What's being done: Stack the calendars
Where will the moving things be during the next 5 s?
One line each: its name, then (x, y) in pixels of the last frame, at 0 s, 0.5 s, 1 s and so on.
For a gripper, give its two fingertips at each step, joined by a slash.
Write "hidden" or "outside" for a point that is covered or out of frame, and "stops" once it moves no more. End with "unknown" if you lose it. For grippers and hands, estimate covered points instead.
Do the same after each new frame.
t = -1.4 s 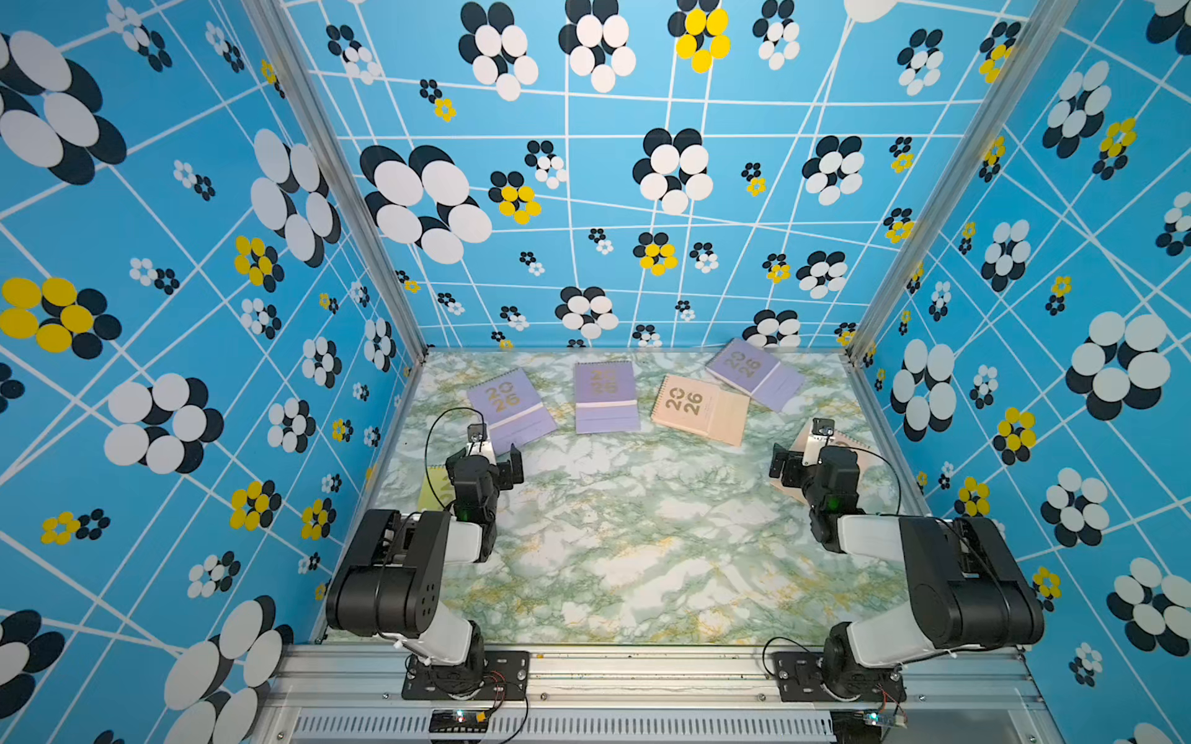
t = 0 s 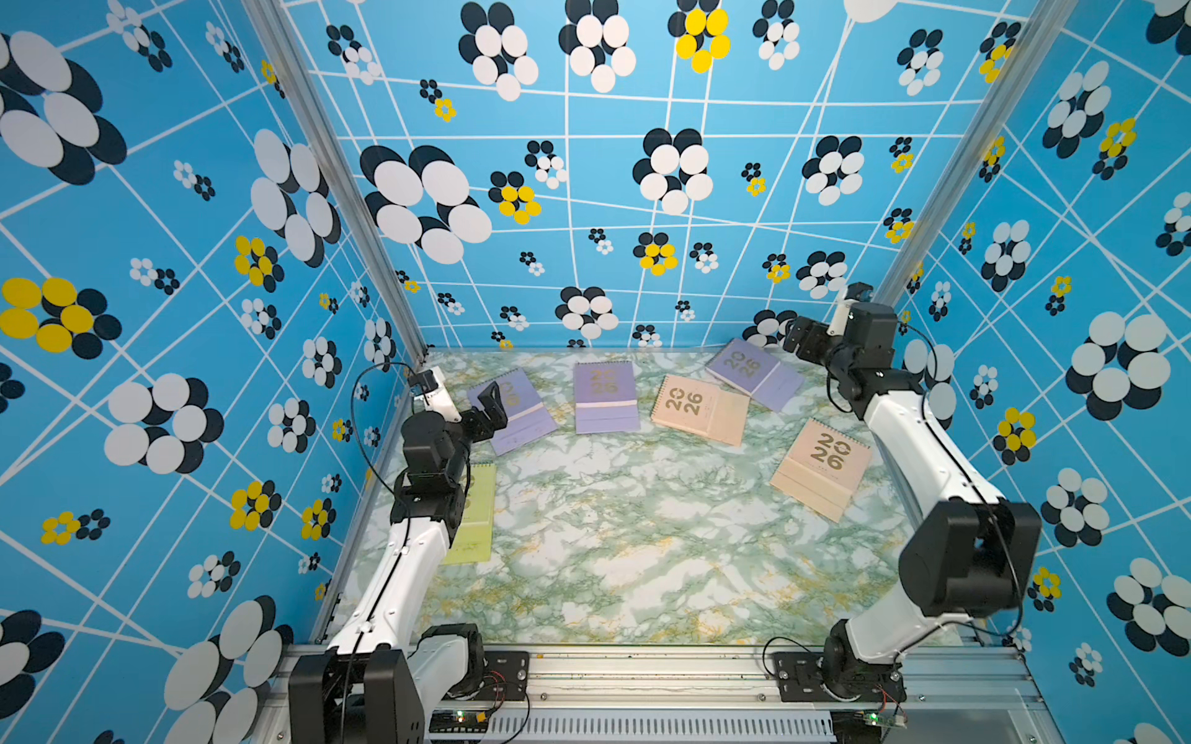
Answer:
peach 2026 calendar: (700, 409) (700, 409) (700, 409) (700, 409) (700, 410) (700, 412) (700, 415) (699, 425) (703, 439) stops
robot's left gripper: (451, 399)/(496, 386) (493, 418)/(535, 406) (509, 420)/(552, 410) (521, 420)/(566, 412) (529, 416)/(574, 410) (542, 414)/(586, 409) (581, 427)/(622, 425) (624, 435)/(661, 434) (645, 440)/(681, 438) (655, 445)/(690, 442) (661, 444)/(695, 440)
robot's right gripper: (788, 326)/(829, 339) (723, 359)/(757, 364) (688, 373)/(719, 376) (687, 375)/(718, 377) (685, 376)/(716, 380) (687, 381)/(717, 384) (689, 387)/(718, 391) (695, 403)/(724, 406) (704, 423)/(734, 428) stops

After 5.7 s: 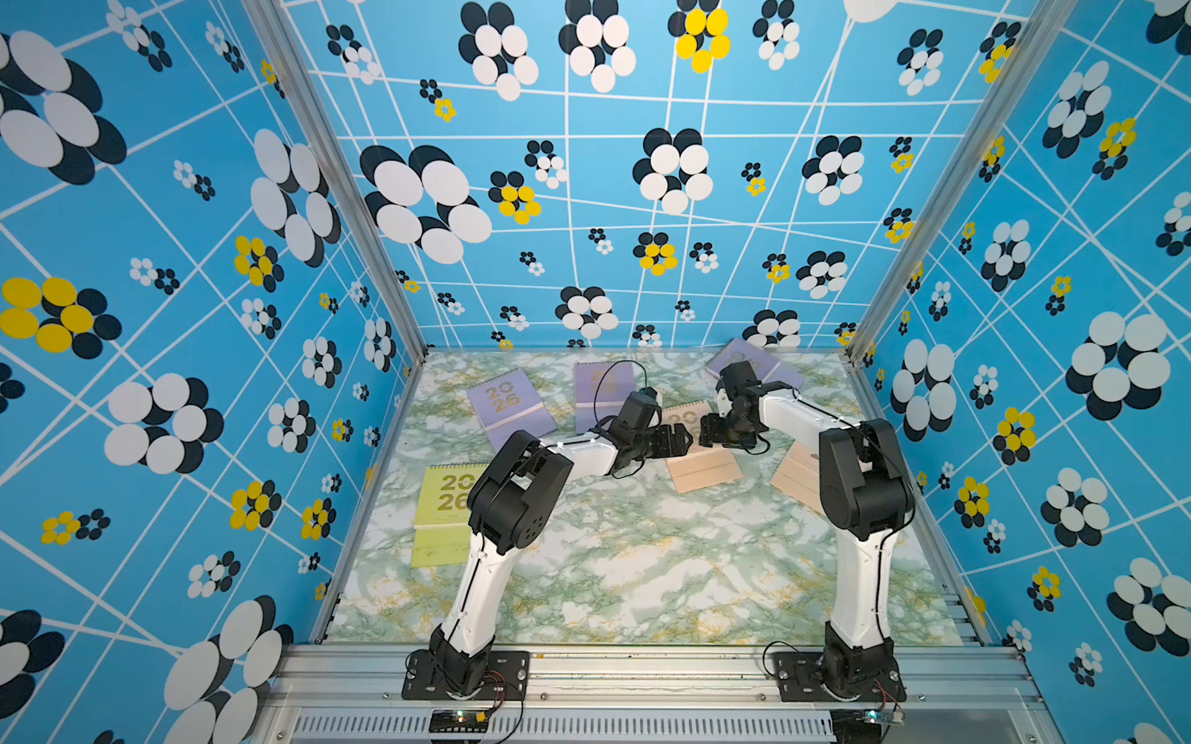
peach 2026 calendar: (698, 446) (687, 459) (686, 459) (684, 458) (677, 463) (677, 469) (674, 471) (676, 467) (678, 463) (677, 463) (664, 488)
robot's left gripper: (659, 445)/(692, 441) (645, 460)/(679, 456) (645, 459)/(679, 456) (649, 456)/(680, 451) (646, 462)/(673, 456) (644, 463)/(671, 458) (642, 462)/(668, 458) (642, 464)/(666, 459) (649, 469)/(671, 464) (634, 449)/(658, 447) (612, 452)/(639, 454)
robot's right gripper: (700, 442)/(727, 444) (695, 465)/(723, 468) (695, 459)/(723, 463) (688, 453)/(714, 458) (688, 454)/(709, 459) (690, 468)/(708, 473) (690, 473)/(706, 478) (685, 468)/(697, 472) (679, 462)/(686, 464) (681, 462)/(685, 463) (665, 492)/(669, 494)

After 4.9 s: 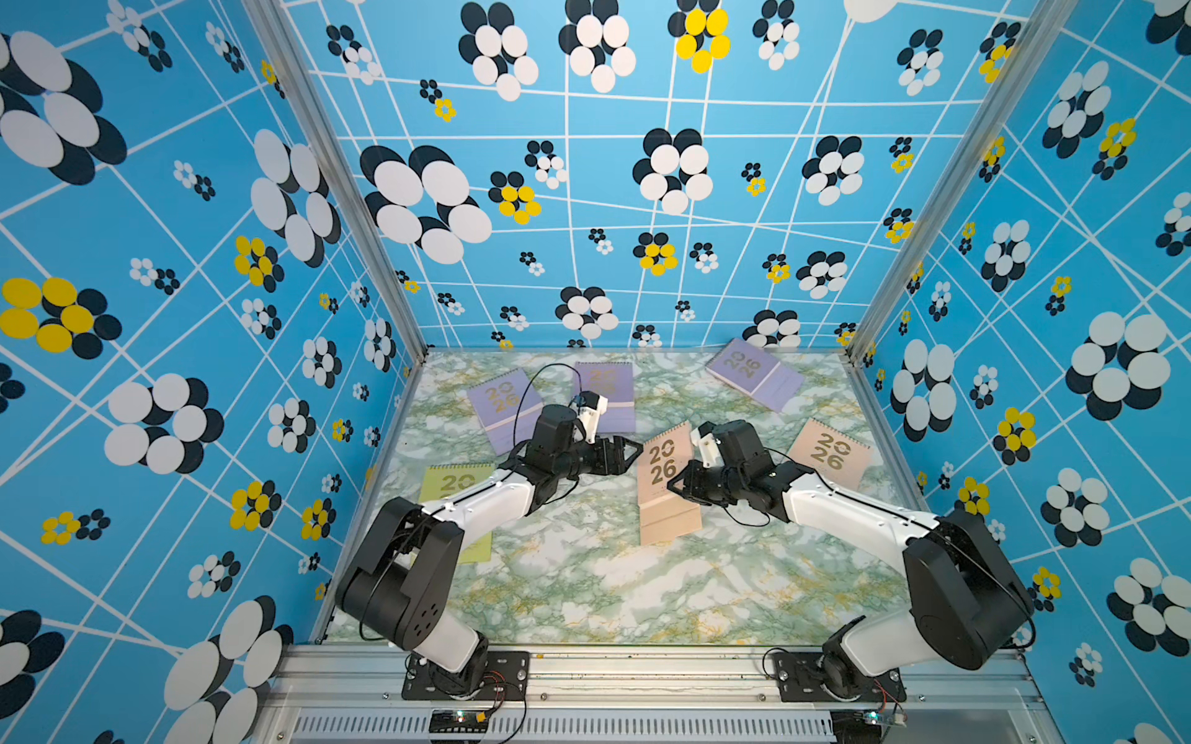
peach 2026 calendar: (668, 484) (648, 508) (636, 509) (635, 513) (637, 517) stops
robot's left gripper: (616, 447)/(642, 448) (602, 468)/(629, 473) (607, 481)/(633, 486) (615, 493)/(639, 497) (619, 495)/(643, 500) (618, 504)/(643, 506) (614, 506)/(639, 508) (604, 511)/(633, 515) (607, 522)/(637, 527) (612, 524)/(643, 530) (598, 521)/(631, 529)
robot's right gripper: (669, 485)/(673, 486) (649, 508)/(653, 509) (636, 513)/(640, 515) (637, 514)/(644, 518) (641, 519)/(657, 526) (646, 521)/(668, 529) (656, 526)/(685, 534) (659, 505)/(687, 513) (652, 502)/(679, 510) stops

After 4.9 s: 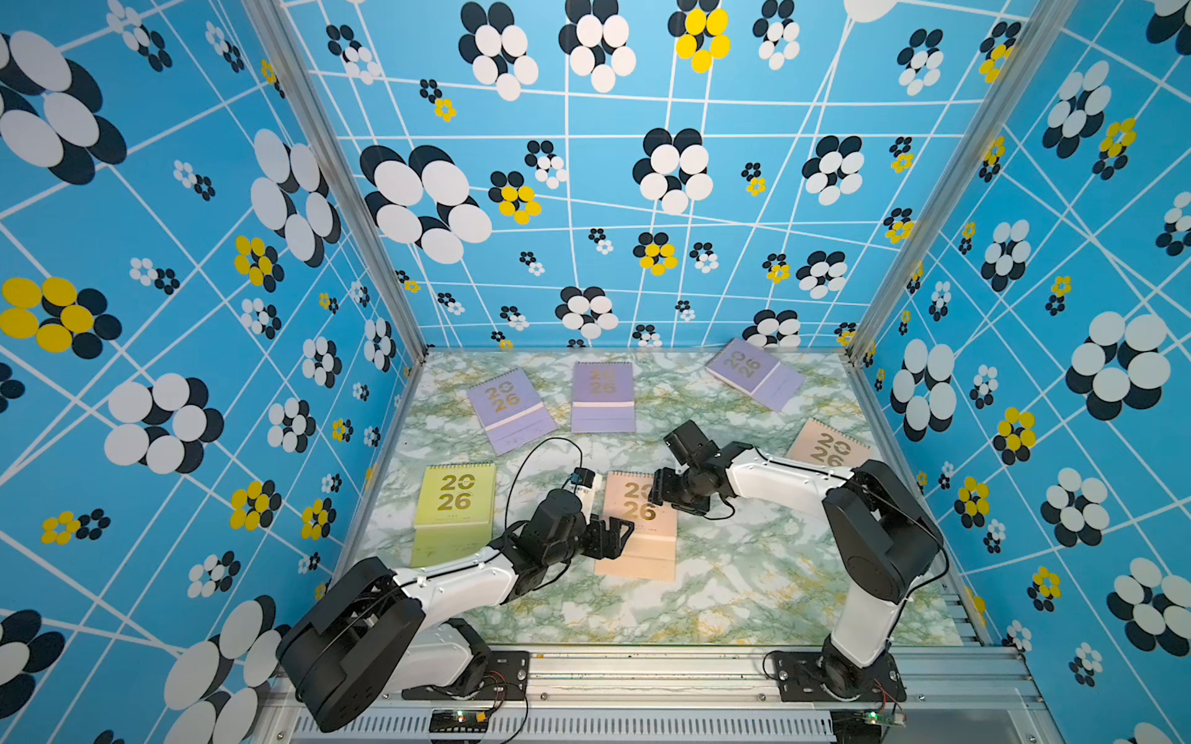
robot's left gripper: (599, 520)/(633, 528) (563, 495)/(599, 496) (469, 469)/(512, 453) (417, 487)/(458, 461) (415, 492)/(454, 470) (423, 490)/(460, 470) (435, 483)/(472, 466) (420, 482)/(461, 465) (416, 483)/(460, 466) (427, 484)/(471, 468) (441, 491)/(483, 473)
robot's right gripper: (650, 499)/(677, 506) (647, 479)/(674, 483) (593, 452)/(619, 453) (563, 442)/(590, 443) (559, 443)/(589, 445) (567, 441)/(596, 444) (568, 440)/(596, 444) (567, 441)/(595, 445) (572, 445)/(601, 448) stops

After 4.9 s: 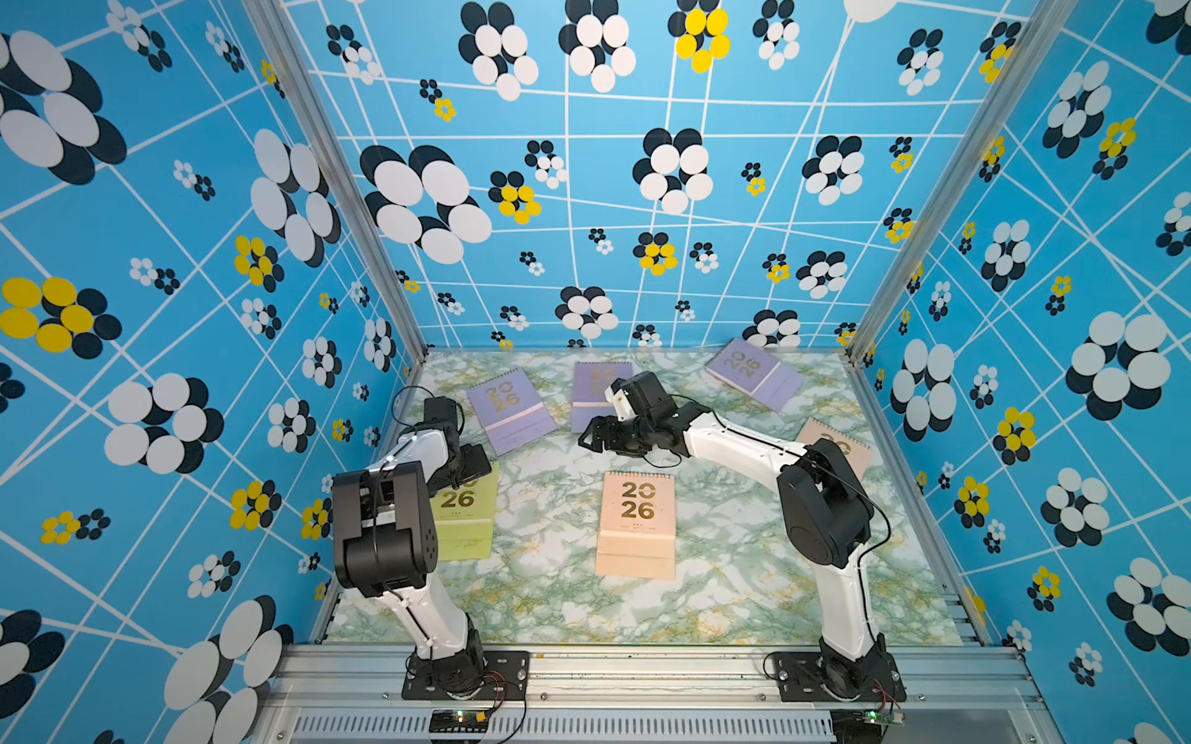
green 2026 calendar: (456, 510) (456, 510) (456, 510) (456, 510) (457, 510) (467, 510) (485, 511) (502, 513) (512, 515) stops
robot's left gripper: (438, 491)/(480, 473) (428, 478)/(472, 461) (424, 482)/(466, 462) (421, 487)/(462, 468) (425, 485)/(467, 467) (436, 487)/(478, 469) (453, 488)/(495, 469) (468, 492)/(509, 473) (480, 495)/(521, 473) stops
robot's right gripper: (580, 442)/(608, 446) (582, 440)/(609, 444) (584, 436)/(612, 441) (585, 435)/(614, 439) (587, 433)/(616, 437) (587, 433)/(615, 437) (575, 433)/(601, 437) (548, 467)/(575, 467) (544, 484)/(572, 484) (538, 488)/(567, 487) (534, 491)/(563, 491)

